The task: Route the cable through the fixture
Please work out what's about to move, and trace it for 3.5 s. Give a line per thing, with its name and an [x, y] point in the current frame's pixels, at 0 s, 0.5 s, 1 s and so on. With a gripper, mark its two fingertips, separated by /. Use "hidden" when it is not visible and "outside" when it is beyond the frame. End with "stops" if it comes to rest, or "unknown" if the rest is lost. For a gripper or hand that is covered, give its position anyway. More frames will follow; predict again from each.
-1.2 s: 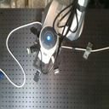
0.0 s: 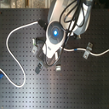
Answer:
robot's right gripper: [56, 42]/[57, 41] [59, 42]/[59, 41] [59, 39]/[59, 38] [57, 40]/[58, 39] [57, 41]/[58, 41] [58, 41]/[59, 40] [58, 40]/[59, 40] [57, 40]/[57, 40]

